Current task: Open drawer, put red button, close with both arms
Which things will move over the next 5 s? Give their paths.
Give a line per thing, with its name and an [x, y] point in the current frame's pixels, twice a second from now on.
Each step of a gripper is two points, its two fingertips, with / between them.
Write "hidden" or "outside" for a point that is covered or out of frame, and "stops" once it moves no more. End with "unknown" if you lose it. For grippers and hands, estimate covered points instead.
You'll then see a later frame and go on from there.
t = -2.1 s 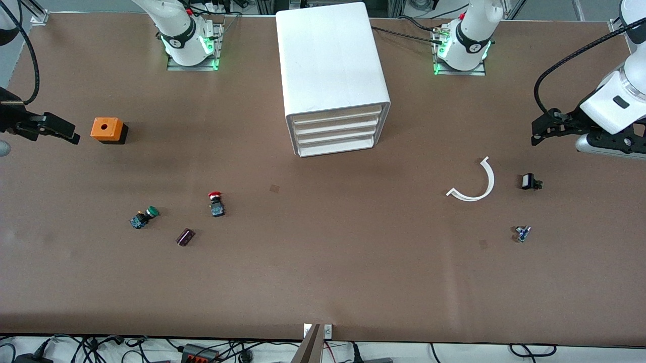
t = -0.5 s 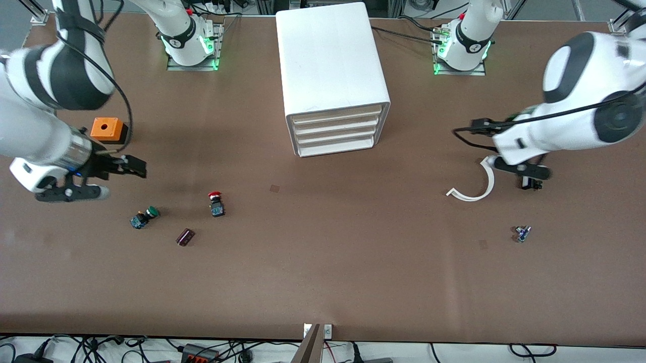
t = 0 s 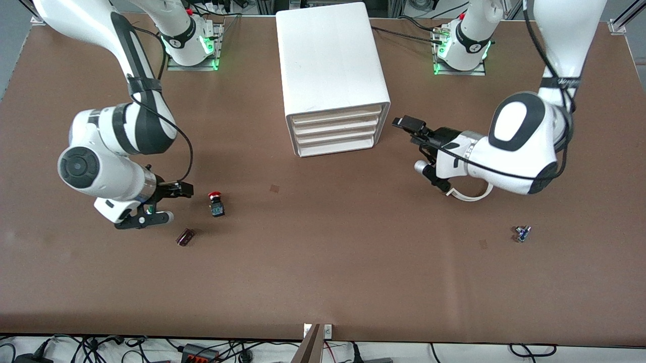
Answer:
white drawer: [331, 74] [331, 74] [331, 74] [331, 74] [331, 74] [334, 96] [337, 122] stops
robot's left gripper: [393, 122]/[409, 138] [369, 130]/[375, 148] [358, 123]/[363, 139] [357, 123]/[358, 130] [356, 125]/[357, 128] [359, 138]/[359, 140] [367, 165]/[367, 168] [370, 169]/[376, 180] [403, 179]/[425, 187] [463, 190]/[495, 198] [479, 198]/[515, 206]
robot's right gripper: [157, 199]/[188, 195] [185, 209]/[214, 204] [198, 210]/[224, 204] [201, 208]/[227, 202] [209, 208]/[221, 205] [201, 225]/[214, 221] [206, 220]/[221, 216] [255, 203]/[270, 198] [304, 184]/[319, 179] [324, 173]/[337, 169] [330, 158]/[343, 154]

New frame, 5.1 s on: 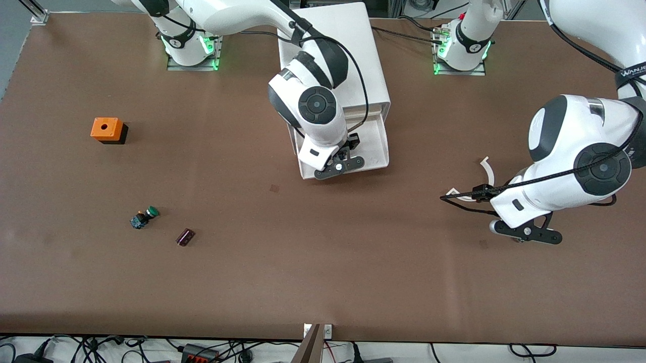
red push button: hidden hidden hidden hidden hidden [334, 154] [332, 143] hidden hidden hidden [328, 117]
white drawer: [338, 124] [338, 124] [338, 124] [338, 124] [338, 124] [338, 124] [337, 113] [334, 91] [331, 74] stops
robot's left gripper: [478, 199]/[515, 205] [475, 199]/[511, 204] [473, 198]/[509, 203] [439, 208]/[473, 210] [361, 201]/[392, 199] [341, 188]/[369, 186] [334, 169]/[362, 168] [329, 147]/[356, 146] [326, 138]/[353, 136] [334, 145]/[363, 142] [427, 172]/[461, 177]
robot's right gripper: [330, 157]/[343, 153] [327, 158]/[341, 154] [317, 162]/[347, 156] [221, 194]/[256, 196] [115, 211]/[149, 215] [60, 205]/[94, 211] [33, 168]/[70, 175] [26, 158]/[66, 162] [25, 157]/[67, 160] [27, 150]/[69, 153] [38, 135]/[77, 137]

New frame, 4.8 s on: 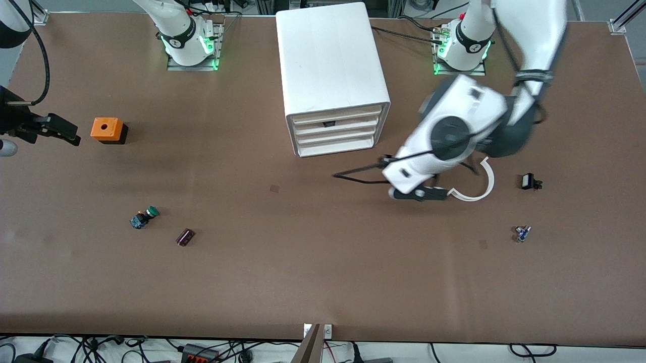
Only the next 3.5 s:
robot's left gripper: [386, 165]/[418, 166] [474, 173]/[509, 181] [520, 155]/[560, 159] [524, 139]/[564, 142] stops
robot's right gripper: [36, 141]/[76, 143] [36, 133]/[77, 135] [42, 137]/[82, 139] [46, 135]/[84, 138] [40, 133]/[80, 135] stops

